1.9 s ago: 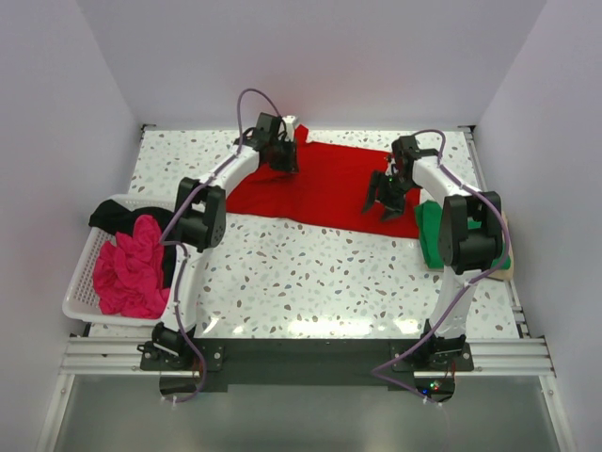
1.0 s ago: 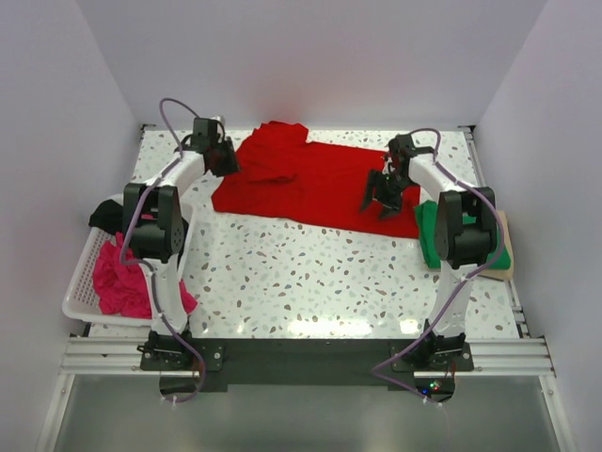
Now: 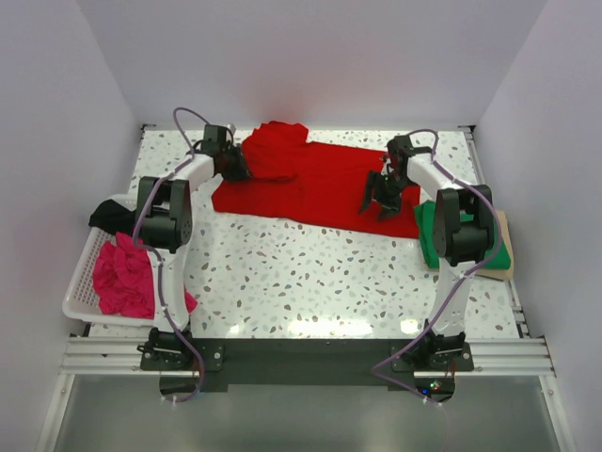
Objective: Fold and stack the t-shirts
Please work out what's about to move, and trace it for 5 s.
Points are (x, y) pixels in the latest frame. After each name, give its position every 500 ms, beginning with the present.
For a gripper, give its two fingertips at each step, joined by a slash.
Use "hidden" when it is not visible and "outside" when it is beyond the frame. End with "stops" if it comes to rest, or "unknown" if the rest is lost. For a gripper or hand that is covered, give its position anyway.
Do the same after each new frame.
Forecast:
red t-shirt: (318, 184) (318, 184) (318, 184) (318, 184) (317, 184) (313, 189) (310, 200) (310, 212) (311, 220) (307, 223) (306, 224)
white laundry basket with clothes: (130, 262) (130, 262) (130, 262) (130, 262) (130, 262) (129, 262) (124, 267) (117, 274) stops
robot's left gripper: (247, 177)/(252, 175) (255, 170)/(255, 170) (261, 156)/(261, 156) (251, 150)/(263, 142) (251, 196)/(265, 188) (225, 213)/(241, 205) (217, 224)/(235, 216) (218, 234)/(237, 225) (221, 236)/(239, 230) (223, 244)/(243, 238) (254, 187)/(272, 184)
robot's right gripper: (360, 213)/(377, 219) (360, 213)/(377, 219) (360, 213)/(377, 219) (359, 208)/(377, 214) (360, 211)/(377, 217) (356, 224)/(373, 229) (353, 238)/(370, 245) (355, 254)/(373, 261) (358, 262)/(376, 268) (362, 249)/(381, 255) (369, 211)/(388, 218)

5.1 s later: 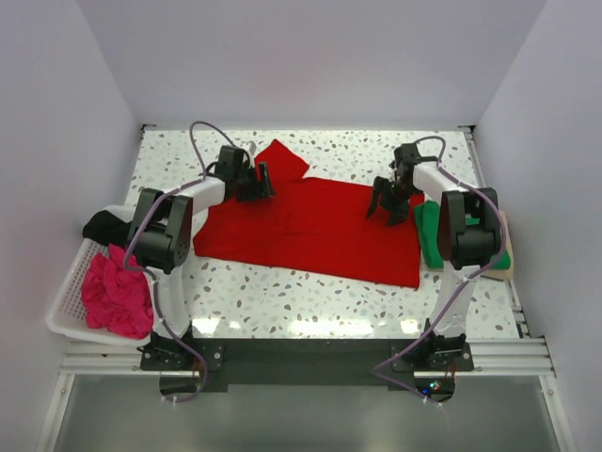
red t-shirt: (306, 224) (299, 233) (298, 235) (298, 235) (298, 235) (298, 235) (298, 235) (298, 235) (298, 235) (298, 222) (297, 215)
robot's left gripper: (257, 196)/(275, 193) (243, 213)/(262, 210) (245, 193)/(265, 189) (256, 163)/(275, 161) (254, 155)/(272, 152) (251, 157)/(268, 155) (256, 153)/(267, 152) (261, 153)/(263, 153) (263, 151)/(263, 151) (254, 136)/(254, 136) (247, 142)/(247, 142)
robot's right gripper: (367, 217)/(386, 224) (362, 227)/(380, 234) (365, 202)/(384, 209) (401, 194)/(416, 201) (408, 199)/(414, 202) (410, 202)/(412, 203) (410, 204)/(412, 204) (409, 205)/(410, 206) (410, 204)/(410, 204) (408, 184)/(408, 184) (405, 181)/(405, 181)

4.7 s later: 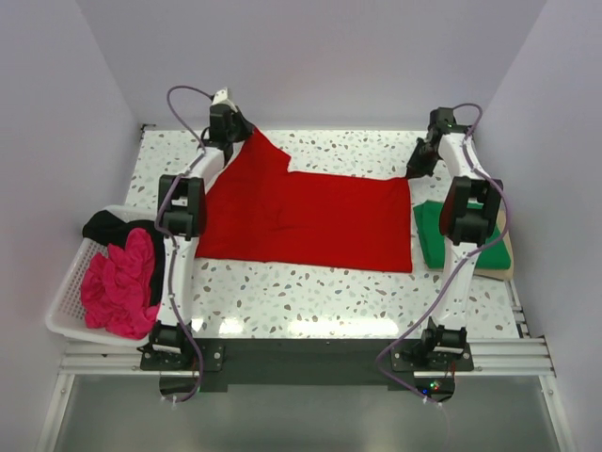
red t-shirt: (297, 214) (296, 216) (297, 219) (297, 228) stops
robot's left gripper: (252, 126)/(252, 126) (240, 140)/(240, 140) (229, 163)/(229, 163) (218, 180)/(218, 180) (217, 196)/(217, 196) (221, 218)/(221, 218) (218, 239)/(225, 238) (225, 205)/(238, 202) (220, 193)/(233, 189) (214, 207)/(227, 201) (213, 206)/(226, 199)
robot's right gripper: (407, 178)/(407, 178) (406, 182)/(406, 183) (408, 196)/(408, 196) (410, 212)/(410, 212) (413, 221)/(413, 221) (403, 215)/(416, 219) (334, 198)/(347, 199) (262, 204)/(274, 203) (254, 207)/(265, 206) (253, 215)/(261, 214) (249, 214)/(256, 214)

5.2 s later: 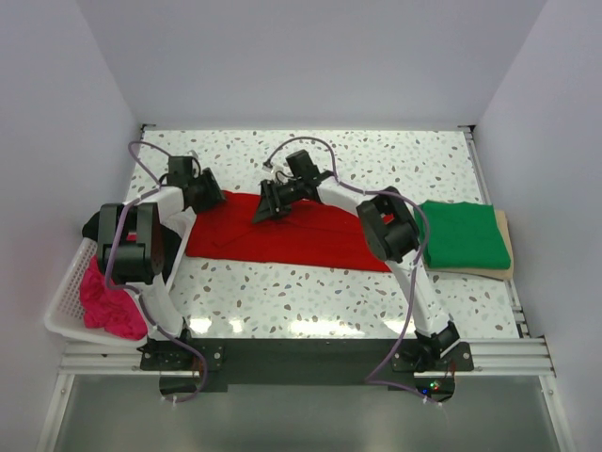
robot's left gripper: (213, 206)/(226, 199) (211, 204)/(224, 197) (211, 204)/(224, 196) (213, 204)/(226, 197) (213, 204)/(227, 197) (213, 204)/(226, 197) (215, 197)/(229, 190) (200, 168)/(213, 161) (203, 188)/(213, 183) (206, 187)/(214, 183) (212, 188)/(212, 188)
robot's right gripper: (252, 223)/(260, 223) (266, 236)/(273, 235) (265, 236)/(273, 234) (262, 242)/(271, 240) (263, 238)/(265, 238) (269, 239)/(270, 239) (271, 234)/(282, 232) (333, 218)/(345, 220) (338, 228)/(351, 231) stops

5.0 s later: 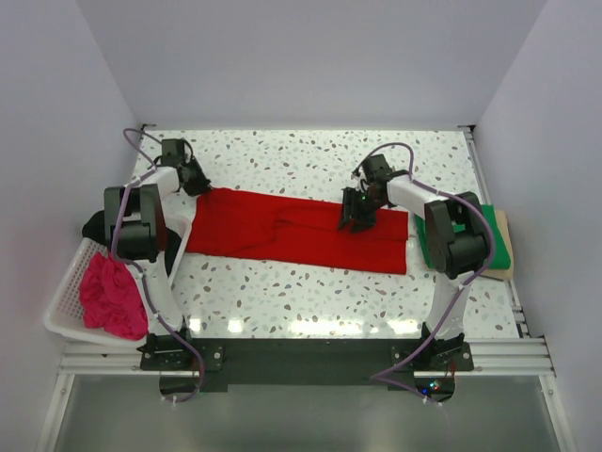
robot's left gripper: (211, 188)/(211, 188) (203, 189)/(204, 188) (204, 172)/(217, 165) (250, 220)/(261, 216) (257, 206)/(268, 202) (264, 179)/(276, 177) (279, 168)/(289, 167) (295, 166)/(305, 167) (287, 159)/(300, 159) (257, 248)/(273, 248) (251, 287)/(268, 286)
robot's right gripper: (339, 229)/(351, 231) (341, 229)/(354, 232) (346, 223)/(360, 225) (351, 229)/(366, 231) (351, 231)/(365, 233) (324, 254)/(339, 256) (297, 264)/(313, 268) (292, 268)/(309, 269) (323, 287)/(342, 286) (329, 309)/(345, 308) (333, 311)/(338, 310)

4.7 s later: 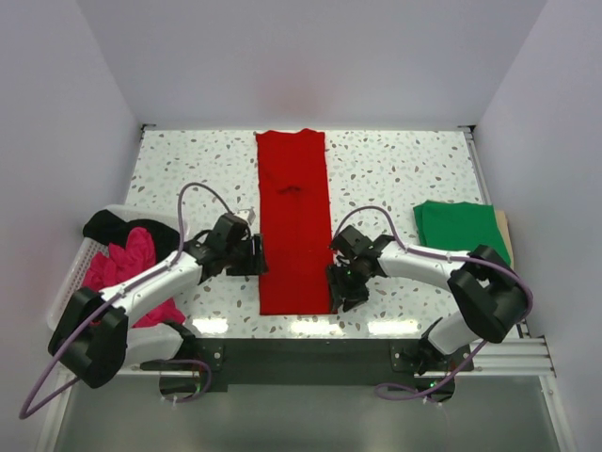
red t-shirt: (295, 223) (295, 223) (295, 223) (295, 223) (295, 218) (293, 204) (293, 195) (292, 188) stops
robot's left gripper: (250, 270)/(267, 269) (254, 298)/(270, 297) (256, 309)/(263, 308) (264, 310)/(264, 309) (267, 293)/(267, 293) (266, 253)/(266, 253) (264, 215)/(264, 215) (259, 191)/(260, 191) (248, 184)/(265, 181) (243, 224)/(259, 221) (242, 234)/(258, 231)
robot's right gripper: (330, 311)/(342, 310) (335, 312)/(338, 312) (335, 312)/(338, 312) (334, 311)/(336, 311) (331, 296)/(331, 296) (324, 248)/(324, 248) (324, 215)/(324, 215) (324, 196)/(324, 196) (320, 187)/(338, 191) (324, 219)/(338, 222) (321, 239)/(330, 241)

